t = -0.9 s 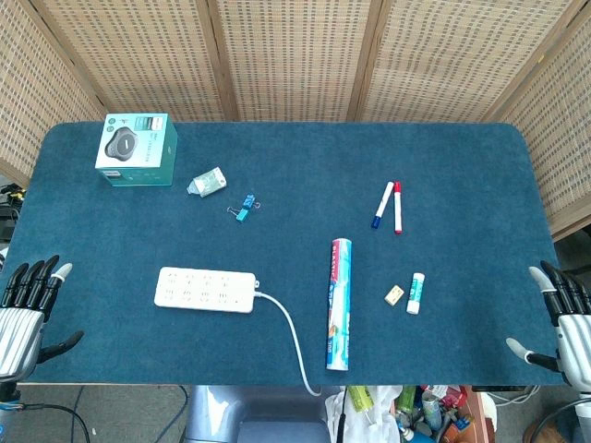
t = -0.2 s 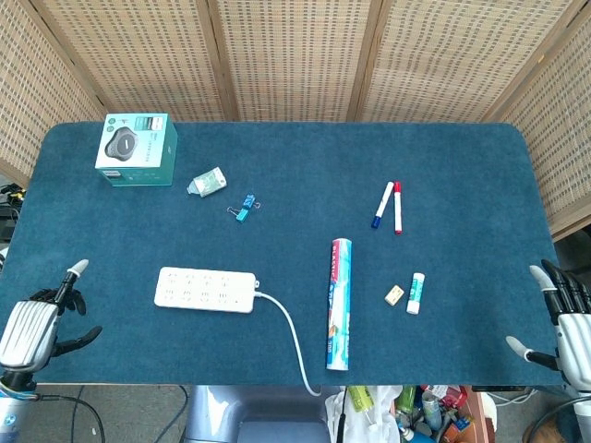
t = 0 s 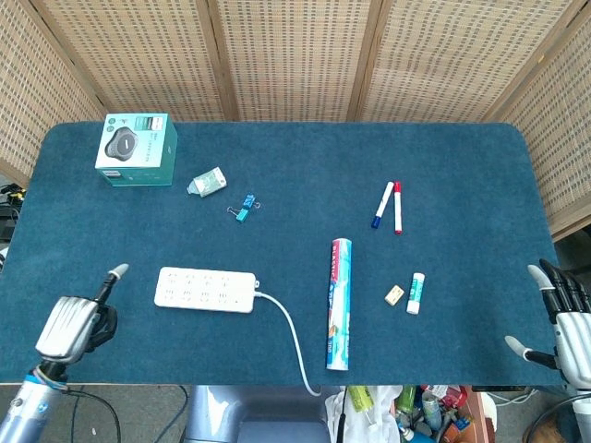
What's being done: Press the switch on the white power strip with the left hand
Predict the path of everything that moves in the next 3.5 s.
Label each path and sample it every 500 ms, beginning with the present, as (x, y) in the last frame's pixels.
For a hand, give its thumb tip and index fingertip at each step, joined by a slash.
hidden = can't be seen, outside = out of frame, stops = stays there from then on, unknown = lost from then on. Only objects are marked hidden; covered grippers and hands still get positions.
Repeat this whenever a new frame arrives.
left robot hand: (113, 317)/(127, 266) (181, 314)/(200, 283) (211, 312)/(228, 288) (216, 312)/(233, 290) (217, 307)/(234, 284) (194, 293)/(208, 262) (131, 290)/(119, 235) (100, 305)/(76, 238)
right robot hand: (506, 337)/(529, 267) (505, 336)/(528, 265) (506, 336)/(528, 265) (507, 336)/(529, 265) (506, 336)/(527, 265) (504, 337)/(526, 266) (499, 340)/(517, 269) (494, 341)/(510, 270)

